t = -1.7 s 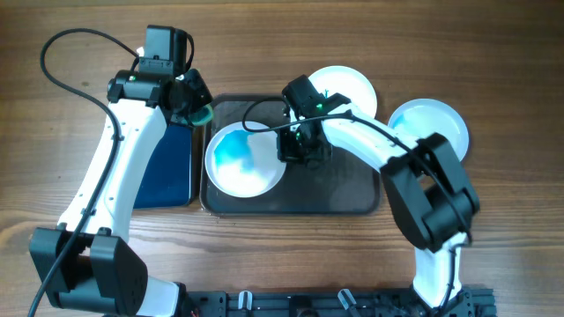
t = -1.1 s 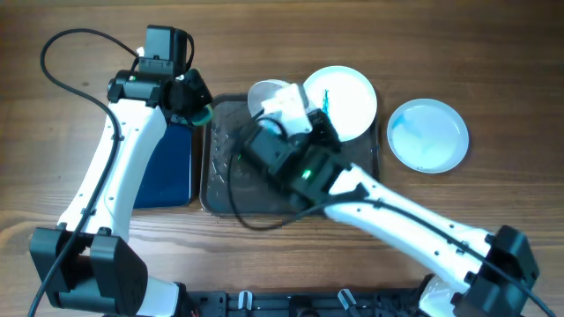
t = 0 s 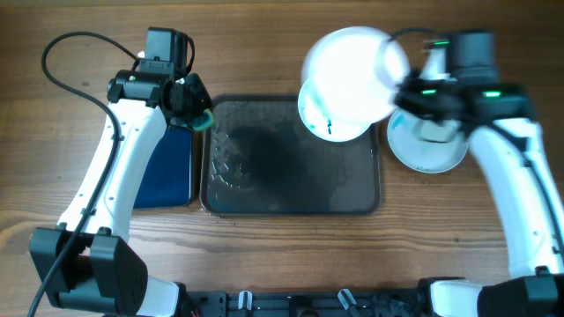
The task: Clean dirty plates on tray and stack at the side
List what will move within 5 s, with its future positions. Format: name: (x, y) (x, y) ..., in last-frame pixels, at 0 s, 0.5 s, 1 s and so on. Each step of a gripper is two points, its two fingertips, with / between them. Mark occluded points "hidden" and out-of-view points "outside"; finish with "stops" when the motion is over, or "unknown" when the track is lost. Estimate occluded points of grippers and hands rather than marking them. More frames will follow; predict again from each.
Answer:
white plate with blue smear: (355, 75) (433, 115) (426, 136) stops
white plate with blue streak: (337, 103) (337, 103) (337, 103) (337, 103) (337, 103) (314, 127) (293, 148) (286, 155) (271, 148) (264, 142) (264, 142)
green sponge: (201, 117) (201, 115) (202, 110) (216, 111) (222, 112) (222, 112) (222, 112) (226, 112) (238, 116) (244, 137) (256, 152)
robot's left gripper: (193, 105)/(193, 105) (193, 103)/(193, 102) (193, 98)/(193, 98) (207, 100)/(208, 100) (219, 102)/(219, 102) (219, 102)/(219, 102) (219, 101)/(219, 101) (220, 99)/(221, 99) (230, 100)/(231, 100) (247, 133)/(248, 133) (272, 145)/(272, 145)
robot's right gripper: (396, 95)/(397, 95) (463, 142)/(463, 143) (456, 143)/(466, 153) (372, 84)/(387, 85) (367, 116)/(375, 119) (356, 131)/(356, 132) (317, 137)/(336, 133) (303, 139)/(314, 131) (307, 147)/(307, 147) (300, 147)/(300, 147) (300, 147)/(301, 147)

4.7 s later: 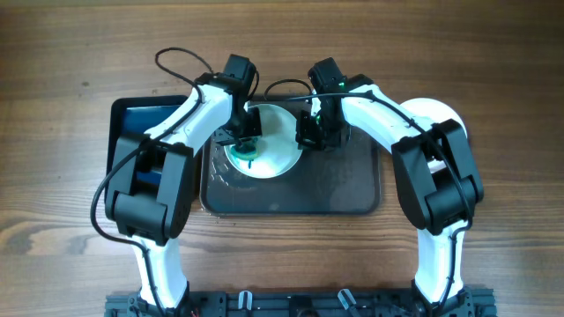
white plate with blue streak: (264, 142) (264, 142) (264, 142) (263, 142) (262, 142) (261, 142) (261, 142) (260, 143) (260, 143) (263, 142) (283, 132)
green sponge: (244, 150) (264, 154) (257, 156) (262, 152) (266, 148) (257, 152) (266, 161) (235, 151) (275, 156) (235, 137) (196, 113)
robot's left gripper: (248, 140)/(249, 140) (259, 144)/(259, 144) (267, 148)/(268, 148) (261, 122)/(262, 122) (272, 142)/(272, 142) (238, 144)/(238, 144) (277, 157)/(277, 157) (229, 145)/(229, 145) (281, 149)/(282, 149) (233, 139)/(233, 138) (192, 102)/(192, 102)
robot's right gripper: (300, 147)/(300, 147) (299, 147)/(299, 147) (300, 147)/(300, 147) (301, 144)/(302, 144) (298, 148)/(298, 148) (298, 148)/(298, 148) (298, 148)/(298, 148) (297, 148)/(297, 148) (297, 148)/(297, 148) (296, 148)/(296, 148) (328, 123)/(328, 123)

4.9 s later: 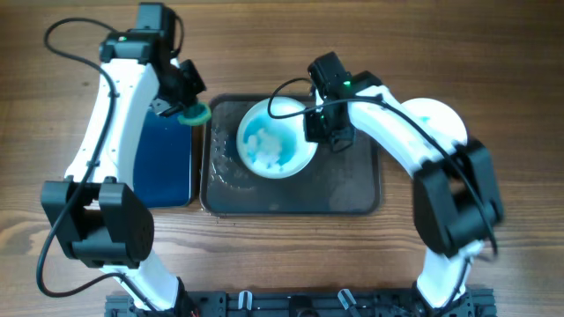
white plate with blue streak: (278, 137) (303, 112) (298, 109) (277, 130) (266, 145) (264, 139) (263, 133) (262, 130) (262, 131) (258, 132) (269, 126)
green sponge: (196, 113) (197, 113) (197, 113) (197, 112) (204, 114) (221, 122) (238, 129) (256, 142) (266, 152) (236, 142) (217, 121)
robot's left gripper: (193, 102)/(193, 102) (196, 102)/(196, 102) (196, 102)/(196, 102) (196, 101)/(196, 101) (197, 98)/(198, 98) (202, 96)/(202, 96) (235, 112)/(236, 112) (243, 137)/(244, 137) (280, 154)/(280, 154) (223, 141)/(223, 141) (218, 92)/(218, 92)
robot's right gripper: (317, 135)/(317, 135) (343, 115)/(343, 115) (338, 101)/(338, 101) (310, 141)/(311, 141) (298, 119)/(318, 112) (299, 135)/(299, 135) stops

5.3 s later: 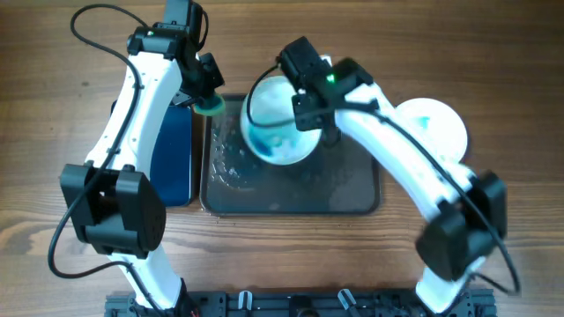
white plate with blue streak: (281, 120) (316, 86) (319, 104) (371, 119) (424, 134) stops
green sponge: (209, 105) (205, 105) (205, 105) (205, 106) (204, 106) (182, 136) (158, 163) (153, 158) stops
robot's left gripper: (208, 92)/(208, 92) (204, 92)/(204, 92) (204, 92)/(204, 92) (202, 92)/(202, 92) (202, 93)/(202, 93) (162, 119)/(162, 119) (124, 166)/(161, 142) (137, 120)/(172, 89) stops
robot's right gripper: (322, 113)/(323, 113) (345, 85)/(345, 85) (357, 99)/(358, 98) (466, 106)/(467, 106) (452, 154)/(460, 161) (414, 86)/(441, 97) (380, 86)/(409, 92) (400, 80)/(443, 80) (424, 105)/(479, 111) (417, 104)/(475, 95) (379, 170)/(426, 149)

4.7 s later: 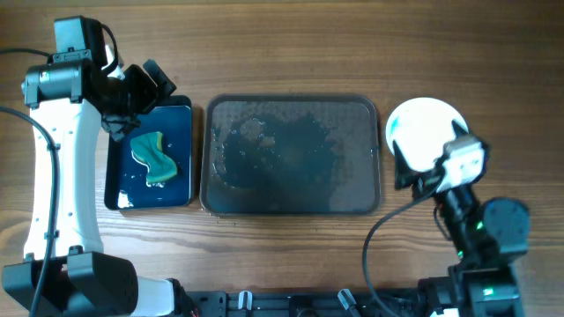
robot's left gripper: (139, 119)/(174, 88) (139, 119)/(174, 88) (139, 119)/(174, 88) (139, 120)/(174, 89) (139, 88)/(189, 86) (149, 159)/(197, 163) (147, 168)/(193, 168) stops
robot's right gripper: (394, 143)/(447, 124) (377, 172)/(425, 151) (376, 176)/(423, 155) stops

